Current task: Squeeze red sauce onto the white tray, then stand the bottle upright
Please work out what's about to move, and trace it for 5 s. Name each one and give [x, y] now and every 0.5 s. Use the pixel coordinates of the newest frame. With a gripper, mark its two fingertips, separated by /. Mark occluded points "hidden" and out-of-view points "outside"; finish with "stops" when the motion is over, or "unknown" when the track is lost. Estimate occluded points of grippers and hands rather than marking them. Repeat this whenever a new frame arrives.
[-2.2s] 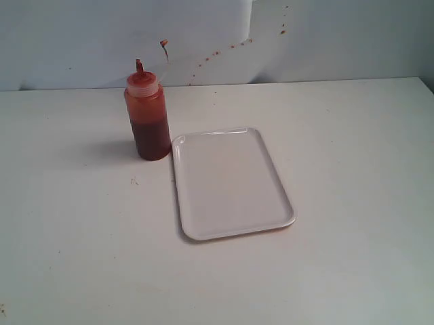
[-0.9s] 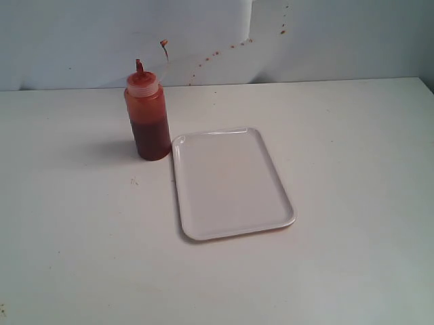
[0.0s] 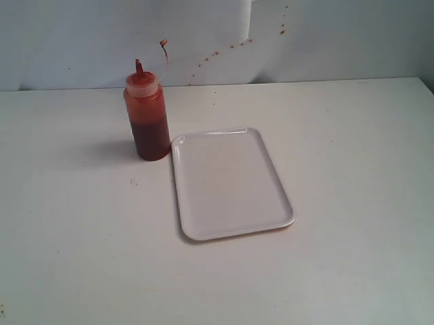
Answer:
red sauce squeeze bottle: [147, 116] [147, 116] [147, 116] [147, 116] [147, 116] [147, 116] [147, 116] [147, 116] [146, 116] [144, 116] [137, 103]
robot's left gripper: outside [106, 148]/[107, 148] [119, 152]/[120, 152] [110, 148]/[134, 159] [109, 134]/[152, 158] [127, 133]/[164, 157] [138, 124]/[173, 149] [139, 121]/[174, 145] [140, 122]/[173, 144] [145, 126]/[169, 141] [135, 113]/[161, 134]

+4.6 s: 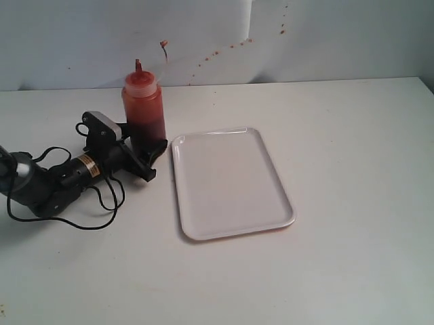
red sauce squeeze bottle: [144, 116] [136, 100] [144, 107] [152, 114] [159, 118] [162, 119] [168, 119] [178, 105] [174, 86] [173, 88] [187, 92]
robot's left gripper: [144, 125]/[168, 142] [132, 111]/[159, 132] [146, 116]/[168, 145] [153, 122]/[172, 155] [156, 119]/[175, 153] [163, 121]/[181, 156] [159, 121]/[176, 155] [162, 92]/[176, 133] [140, 63]/[148, 108] [142, 43]/[136, 84] [179, 50]/[162, 85]
robot's right gripper: outside outside outside outside outside outside outside outside outside [261, 12]/[283, 6] [223, 56]/[243, 48]

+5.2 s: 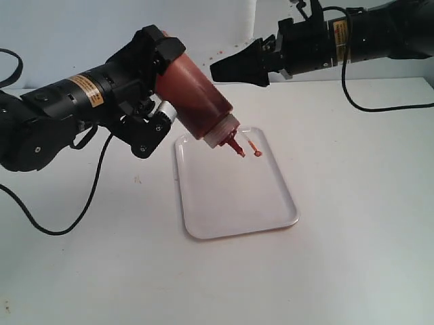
red sauce squeeze bottle: [193, 94] [191, 79] stops
robot's left gripper: [182, 45]/[163, 79] [184, 28]/[162, 57] stops
robot's right gripper: [212, 71]/[231, 62] [198, 85]/[216, 70] [182, 93]/[199, 76] [186, 93]/[195, 78] [186, 93]/[195, 78] [186, 93]/[195, 78] [189, 97]/[200, 72] [183, 98]/[194, 75] stops

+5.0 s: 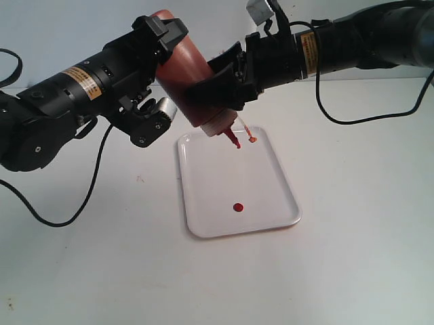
red sauce squeeze bottle: [191, 79] [191, 79] [191, 77] [191, 76] [185, 74] [180, 68] [162, 57] [149, 60] [144, 66] [152, 65] [148, 77]
robot's left gripper: [184, 26]/[162, 56] [184, 26]/[162, 55] [184, 26]/[162, 55] [184, 24]/[163, 54] [168, 17]/[151, 52] [148, 25]/[148, 70] [123, 48]/[151, 89] [108, 54]/[147, 79] [154, 85]/[180, 103] [157, 88]/[182, 106] [139, 101]/[167, 110]
robot's right gripper: [185, 97]/[196, 75] [183, 99]/[197, 72] [186, 94]/[196, 76] [192, 92]/[203, 70] [223, 47]/[237, 32] [266, 17]/[282, 10] [281, 14]/[297, 8] [269, 33]/[285, 21] [200, 89]/[214, 61] [184, 106]/[192, 92] [192, 98]/[192, 98]

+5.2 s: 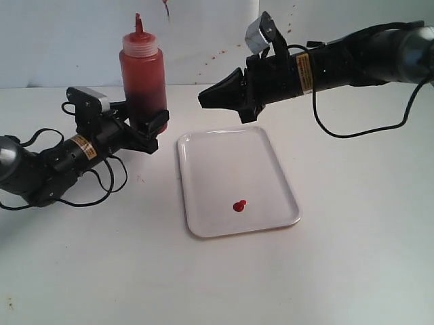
red sauce squeeze bottle: [144, 83] [151, 107] [153, 108] [153, 110] [143, 114] [146, 116] [149, 118] stops
robot's left gripper: [143, 102]/[169, 113] [148, 120]/[171, 132] [150, 121]/[173, 133] [150, 123]/[173, 135] [146, 126]/[175, 142] [139, 127]/[169, 146] [107, 140]/[119, 169] [77, 164]/[88, 173] [77, 167]/[89, 170] [108, 173]/[109, 173] [110, 168]/[110, 168]
robot's right gripper: [198, 101]/[198, 101] [215, 107]/[215, 107] [215, 111]/[215, 111] [215, 111]/[215, 111] [215, 111]/[215, 111] [215, 111]/[215, 111] [215, 110]/[215, 110] [221, 106]/[221, 106] [244, 97]/[244, 97] stops

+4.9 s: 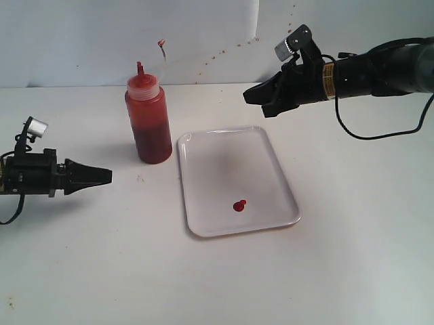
robot's left gripper: [113, 176]/[113, 176] [81, 111]/[81, 111] [10, 102]/[10, 102] outside outside outside outside outside outside outside outside

